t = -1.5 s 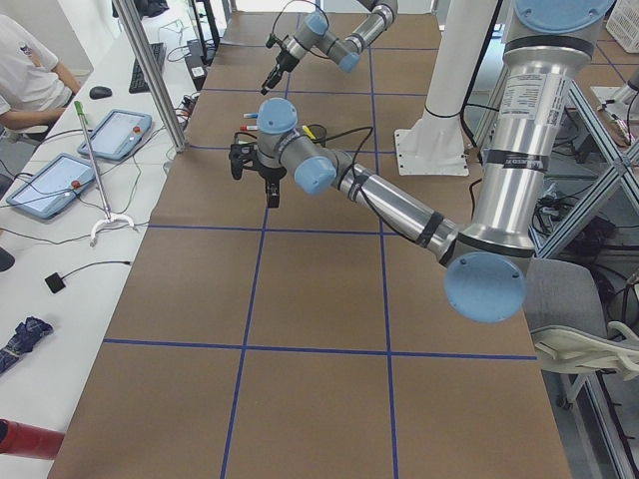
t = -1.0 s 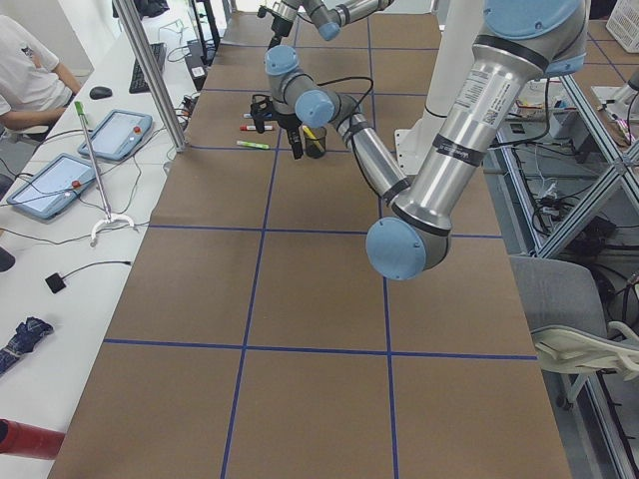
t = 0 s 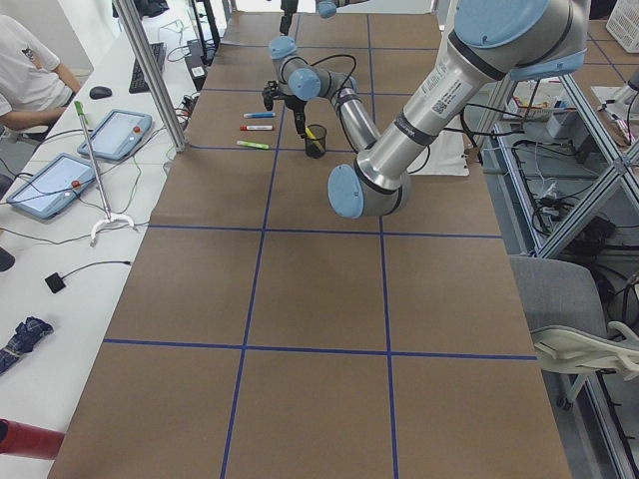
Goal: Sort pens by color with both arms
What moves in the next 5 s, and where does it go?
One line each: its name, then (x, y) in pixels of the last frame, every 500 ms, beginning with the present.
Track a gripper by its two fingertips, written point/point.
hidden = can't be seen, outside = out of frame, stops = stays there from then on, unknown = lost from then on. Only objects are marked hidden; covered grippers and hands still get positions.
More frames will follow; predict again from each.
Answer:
yellow highlighter pen: (313, 139) (313, 139) (313, 139) (314, 138) (314, 134) (314, 130) (311, 117) (277, 108) (239, 120) (224, 136) (228, 146)
robot's left gripper: (305, 138)/(304, 121) (297, 134)/(299, 119) (304, 133)/(305, 120) (305, 133)/(306, 124) (305, 133)/(306, 127) (305, 129)/(305, 126) (301, 105)/(301, 102) (271, 90)/(271, 87) (231, 105)/(231, 102) (230, 133)/(230, 129) (233, 141)/(233, 137)
robot's right gripper: (282, 43)/(286, 38) (286, 39)/(287, 31) (286, 39)/(287, 31) (286, 39)/(287, 32) (285, 39)/(286, 32) (285, 39)/(286, 31) (284, 38)/(284, 30) (281, 36)/(282, 28) stops

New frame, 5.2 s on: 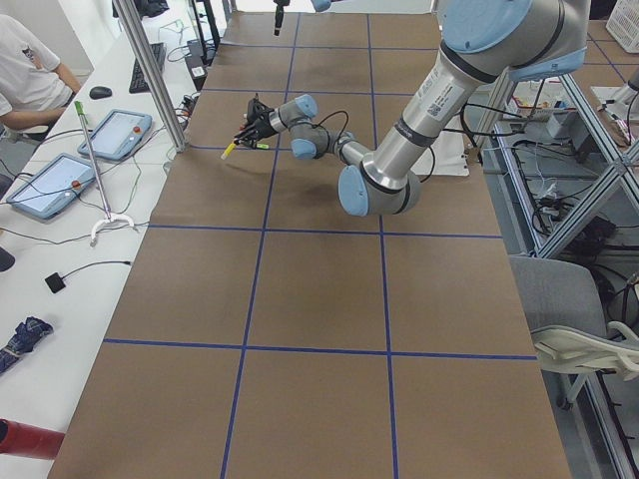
yellow highlighter pen: (230, 150) (239, 157) (245, 162) stops
robot's left gripper: (235, 143)/(236, 140) (239, 146)/(241, 138) (243, 142)/(247, 125) (238, 149)/(246, 136) (225, 188)/(238, 172) (224, 253)/(236, 228) (254, 310)/(264, 279) (256, 320)/(267, 288) stops
robot's right gripper: (277, 36)/(277, 28) (277, 36)/(277, 28) (277, 36)/(277, 28) (272, 36)/(273, 27) (270, 34)/(271, 24) (277, 28)/(277, 19) (291, 24)/(291, 16) stops

